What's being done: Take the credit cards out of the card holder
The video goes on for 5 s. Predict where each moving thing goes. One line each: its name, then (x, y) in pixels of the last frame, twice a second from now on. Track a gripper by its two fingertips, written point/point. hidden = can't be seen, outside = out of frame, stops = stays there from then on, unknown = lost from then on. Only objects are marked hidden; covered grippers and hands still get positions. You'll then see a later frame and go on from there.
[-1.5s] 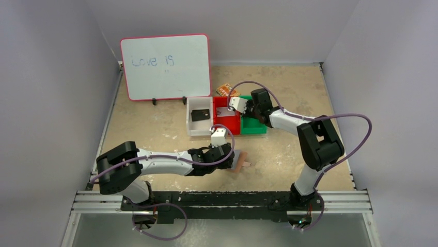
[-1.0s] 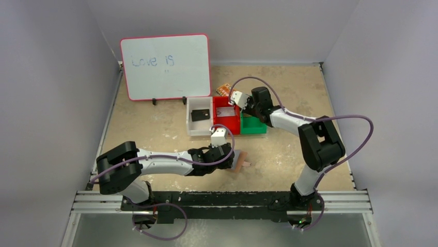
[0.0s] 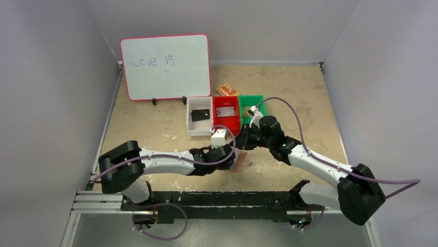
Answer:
robot's left gripper: (226, 161)/(230, 161) (215, 157)/(221, 157) (212, 152)/(218, 152) (216, 157)/(222, 157) (224, 158)/(229, 158) (224, 158)/(229, 158) (215, 155)/(220, 155) (219, 157)/(224, 157) (221, 158)/(226, 158) (225, 154)/(231, 154) (230, 155)/(236, 156)
robot's right gripper: (230, 142)/(232, 142) (235, 154)/(236, 154) (239, 156)/(240, 156) stops

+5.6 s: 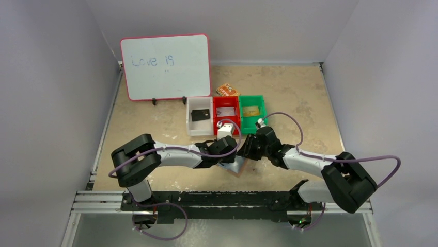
robot's left gripper: (231, 157)/(235, 157) (233, 159)/(237, 160) (226, 159)/(232, 160) (227, 161)/(232, 161) (237, 169)/(241, 169) (238, 168)/(242, 169) (225, 158)/(231, 159) (213, 155)/(220, 155) (215, 158)/(219, 158) (217, 158)/(220, 158) (220, 160)/(221, 160)
robot's right gripper: (236, 153)/(240, 154) (234, 150)/(237, 151) (237, 153)/(237, 153) (237, 154)/(238, 154) (243, 147)/(248, 149) (242, 148)/(244, 149) (233, 156)/(235, 156) (228, 156)/(231, 157) (227, 156)/(228, 156) (227, 155)/(229, 156) (229, 155)/(232, 156)

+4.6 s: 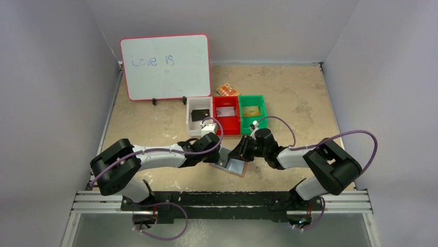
brown card holder: (230, 162) (234, 162) (234, 162) (238, 162) (241, 162) (242, 162) (241, 161) (240, 160) stops
black credit card: (223, 158) (227, 160) (227, 160) (231, 160) (234, 160) (235, 160) (234, 160) (233, 159) stops
robot's left gripper: (217, 158)/(220, 158) (220, 161)/(222, 160) (221, 161)/(225, 161) (225, 160)/(226, 160) (228, 160)/(229, 160) (228, 159)/(229, 159) (228, 159)/(228, 159) (227, 160)/(227, 160) (223, 160)/(223, 160) stops
robot's right gripper: (227, 155)/(230, 156) (230, 155)/(233, 157) (230, 156)/(233, 157) (233, 155)/(237, 157) (236, 155)/(240, 157) (238, 156)/(242, 157) (236, 155)/(239, 157) (238, 157)/(238, 157) stops

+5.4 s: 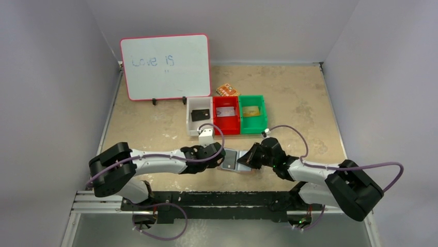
black credit card: (230, 159) (230, 159) (231, 160) (232, 160) (233, 160) (234, 159) (235, 160) (238, 160) (239, 160) (242, 159) (247, 154)
robot's left gripper: (215, 159)/(215, 159) (226, 152)/(230, 152) (227, 157)/(230, 157) (229, 157)/(230, 157) stops
robot's right gripper: (237, 160)/(237, 160) (237, 159)/(239, 160) (236, 159)/(238, 160) (234, 158)/(236, 159) (236, 159)/(236, 159) (237, 159)/(237, 159) (239, 159)/(239, 159) (242, 159)/(242, 159) (241, 159)/(242, 160) (244, 158)/(244, 158) (249, 151)/(249, 151)

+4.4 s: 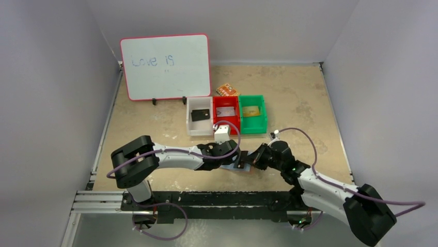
black credit card: (241, 160) (247, 155) (252, 150) (251, 146) (244, 140) (227, 126) (208, 108) hidden hidden hidden hidden
robot's left gripper: (229, 157)/(229, 157) (230, 158)/(231, 158) (234, 161)/(235, 161) (223, 153)/(229, 153) (188, 143)/(202, 139) (153, 135)/(169, 127) (129, 134)/(144, 122) stops
robot's right gripper: (243, 158)/(243, 158) (249, 151)/(249, 151) (255, 149)/(255, 149) (254, 144)/(254, 144) (246, 140)/(246, 140) (234, 119)/(234, 119) (208, 102)/(208, 102) (204, 109)/(204, 109) (203, 109)/(203, 109) (203, 112)/(203, 110) (201, 116)/(203, 109)

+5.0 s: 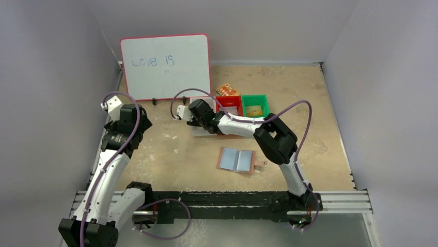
robot's left gripper: (127, 134)/(141, 122) (127, 134)/(141, 122) (127, 134)/(141, 122) (127, 134)/(141, 122) (127, 134)/(142, 123) (127, 134)/(142, 123) (130, 133)/(145, 122) (134, 132)/(150, 121) (171, 137)/(188, 132) (188, 148)/(204, 145) (201, 151)/(217, 147)
robot's right gripper: (201, 116)/(203, 108) (197, 102)/(198, 102) (197, 123)/(197, 122) (196, 122)/(196, 122) (197, 116)/(198, 116) (195, 115)/(198, 114) (201, 110)/(211, 107) (219, 156)/(230, 155) (223, 157)/(232, 156) (227, 156)/(227, 156) (229, 160)/(229, 160)

